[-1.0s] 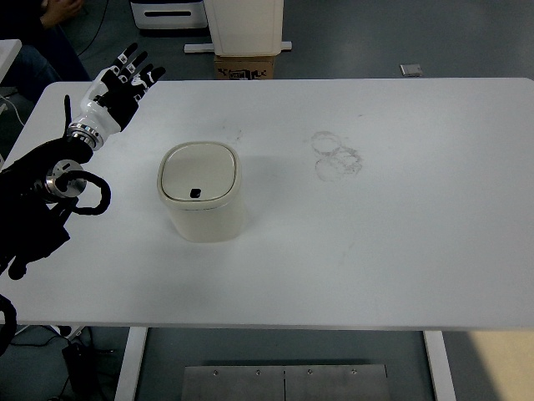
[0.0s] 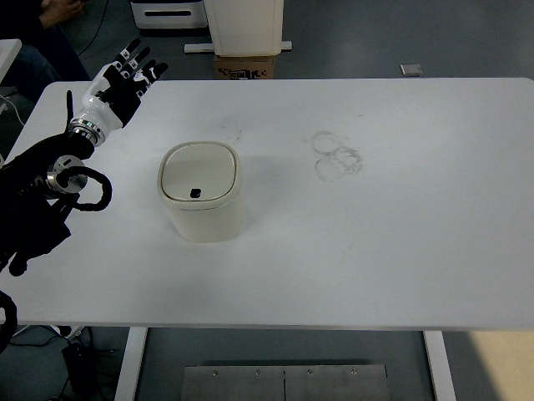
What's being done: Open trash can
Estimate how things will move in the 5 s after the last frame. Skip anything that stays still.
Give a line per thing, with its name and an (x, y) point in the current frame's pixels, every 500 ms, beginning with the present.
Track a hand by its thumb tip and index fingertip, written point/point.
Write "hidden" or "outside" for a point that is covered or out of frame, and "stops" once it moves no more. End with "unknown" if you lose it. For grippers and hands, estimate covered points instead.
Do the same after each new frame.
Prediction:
black and white robot hand: (165, 65)/(154, 61) (176, 50)/(163, 45) (182, 32)/(173, 25) (194, 47)/(187, 27) (200, 97)/(192, 71) (194, 140)/(194, 105) (186, 179)/(195, 135) (178, 217)/(196, 165) (167, 229)/(185, 177) (170, 238)/(190, 187) (172, 227)/(191, 177)

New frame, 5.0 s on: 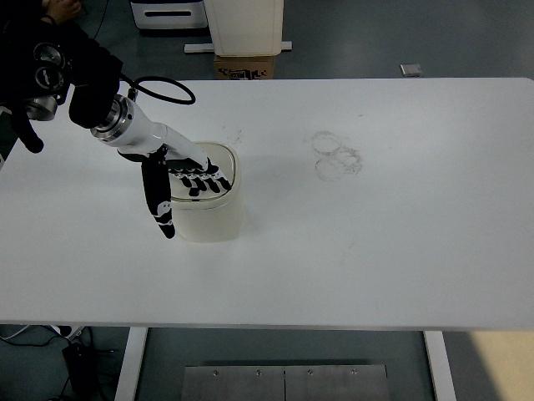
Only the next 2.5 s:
small cream trash can with hinged lid: (201, 191) (199, 177) stops
black and white robot hand: (170, 236)/(190, 186) (192, 107)/(195, 55) (195, 62)/(194, 28) (186, 65)/(181, 42) (177, 68)/(169, 57) (170, 70)/(159, 68)

